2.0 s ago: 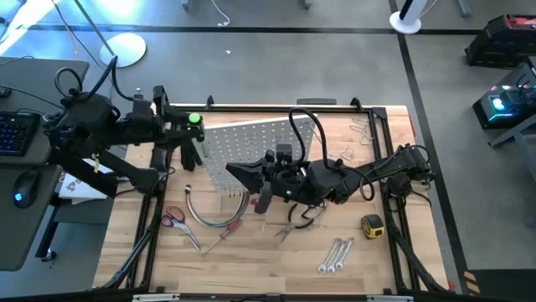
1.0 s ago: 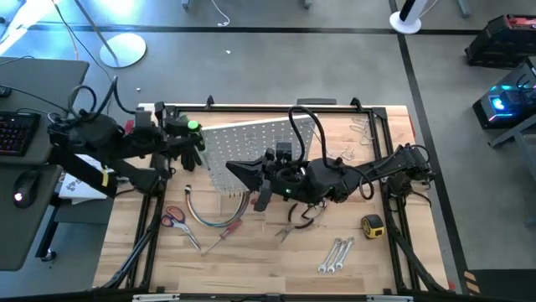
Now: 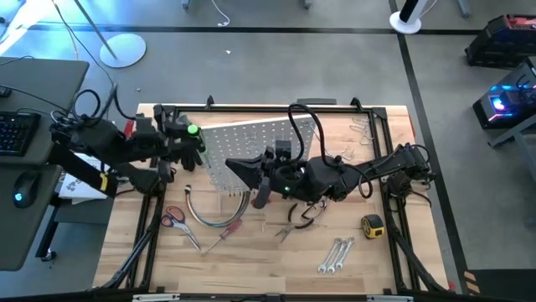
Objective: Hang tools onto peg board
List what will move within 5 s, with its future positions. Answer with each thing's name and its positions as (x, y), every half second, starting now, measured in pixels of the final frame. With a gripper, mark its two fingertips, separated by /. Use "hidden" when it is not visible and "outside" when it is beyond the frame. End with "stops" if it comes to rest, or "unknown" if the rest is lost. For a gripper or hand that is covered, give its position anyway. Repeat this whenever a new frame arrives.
green and black screwdriver: (198, 143) (202, 149) (207, 153) stops
robot's left gripper: (203, 131)/(204, 139) (208, 139)/(210, 147) (212, 142)/(214, 150) (205, 135)/(208, 152) (183, 121)/(179, 138) (180, 175)/(162, 192) (176, 249)/(167, 266) (179, 257)/(184, 272) (193, 257)/(202, 268) (195, 254)/(205, 265) (187, 228)/(195, 240)
robot's right gripper: (227, 161)/(227, 161) (227, 161)/(227, 161) (227, 161)/(227, 161) (226, 162)/(226, 162) (232, 160)/(232, 160) (268, 182)/(268, 182) (275, 185)/(275, 185) (282, 192)/(282, 192) (307, 189)/(307, 189) (307, 195)/(307, 195) (307, 189)/(307, 189)

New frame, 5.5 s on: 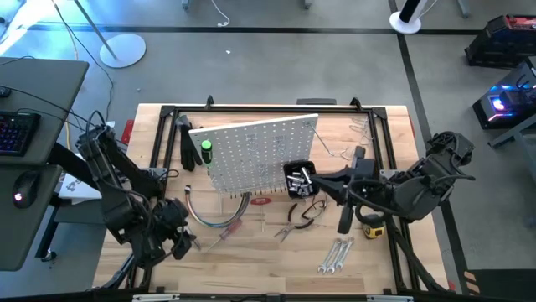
robot's right gripper: (309, 178)/(309, 177) (307, 219)/(307, 219) (308, 219)/(308, 219) (307, 215)/(307, 215) (307, 213)/(307, 213) (307, 213)/(307, 213) (310, 233)/(310, 233) (298, 229)/(298, 229) (298, 228)/(298, 228) (299, 231)/(299, 231) (301, 234)/(301, 234)

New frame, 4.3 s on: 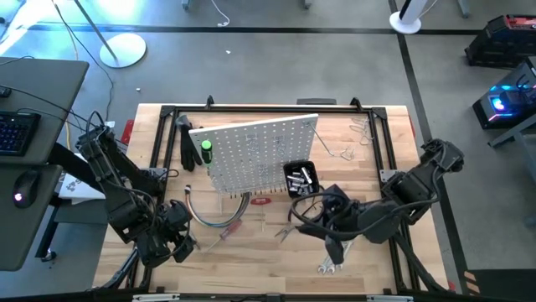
robot's left gripper: (188, 229)/(196, 242) (188, 229)/(196, 242) (195, 240)/(205, 251) (207, 230)/(217, 242) (213, 227)/(223, 239) (202, 229)/(211, 241) (201, 219)/(211, 230) (206, 227)/(216, 238) (211, 228)/(219, 239) (210, 228)/(219, 239) (219, 232)/(228, 243)

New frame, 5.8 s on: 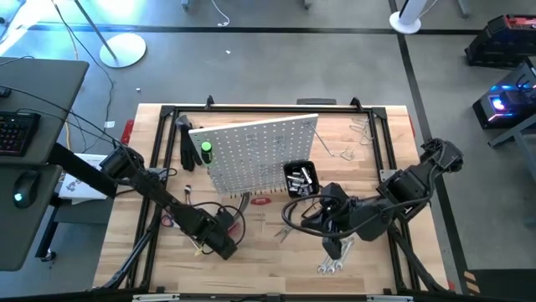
red-handled screwdriver: (223, 236) (217, 246) (205, 265) (202, 263) (206, 244) (210, 236) (214, 231) (219, 225) (224, 227) (232, 213) (241, 205)
robot's left gripper: (222, 238)/(224, 240) (217, 242)/(218, 245) (206, 265)/(206, 268) (200, 260)/(199, 263) (209, 243)/(208, 246) (215, 235)/(214, 238) (221, 224)/(220, 227) (223, 225)/(221, 228) (228, 227)/(226, 230) (244, 211)/(242, 215) (246, 204)/(243, 207)
robot's right gripper: (301, 223)/(301, 223) (300, 223)/(300, 223) (301, 228)/(301, 228) (292, 240)/(292, 235) (286, 254)/(289, 242) (286, 254)/(289, 242) (287, 255)/(289, 241) (287, 255)/(289, 241) (287, 254)/(288, 240) (269, 234)/(271, 220) (266, 234)/(268, 219)

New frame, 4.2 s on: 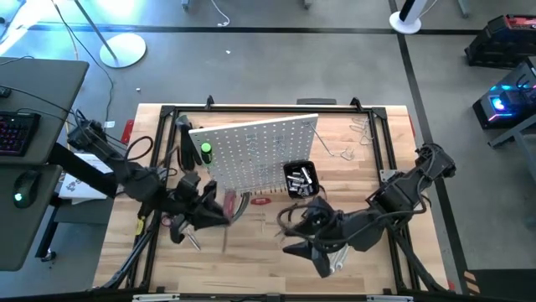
red-handled screwdriver: (228, 218) (237, 209) (248, 205) (257, 216) (260, 218) (261, 206) (261, 190) (260, 160) (268, 133) (264, 129) (260, 128)
robot's left gripper: (234, 216)/(232, 219) (246, 207)/(244, 210) (251, 199)/(248, 203) (266, 220)/(264, 224) (265, 220)/(263, 224) (269, 214)/(267, 218) (236, 199)/(227, 209) (211, 171)/(203, 182) (230, 170)/(227, 181) (223, 160)/(217, 171) (185, 136)/(175, 149)
robot's right gripper: (282, 248)/(284, 234) (268, 233)/(270, 218) (262, 227)/(265, 214) (259, 225)/(260, 211) (256, 215)/(256, 202) (254, 201)/(255, 195) (260, 186)/(261, 180) (258, 149)/(261, 143) (263, 124)/(267, 118) (258, 120)/(262, 114) (256, 118)/(261, 112)

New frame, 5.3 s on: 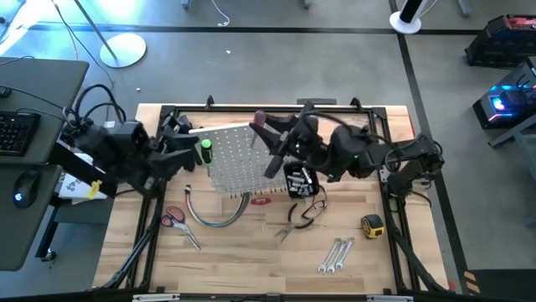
red-handled screwdriver: (257, 128) (253, 132) (250, 137) (250, 140) stops
robot's left gripper: (199, 138)/(194, 151) (197, 133)/(195, 143) (200, 136)/(198, 147) (201, 138)/(200, 149) (203, 140)/(202, 151) (199, 137)/(198, 148) (197, 144)/(195, 155) (195, 213)/(189, 222) (214, 248)/(216, 256) (234, 241)/(242, 243) (257, 219)/(264, 221)
robot's right gripper: (252, 123)/(256, 117) (251, 128)/(254, 122) (243, 133)/(246, 127) (242, 132)/(246, 127) (240, 135)/(249, 124) (248, 136)/(258, 123) (277, 130)/(288, 116) (322, 153)/(335, 139) (333, 153)/(347, 140) stops

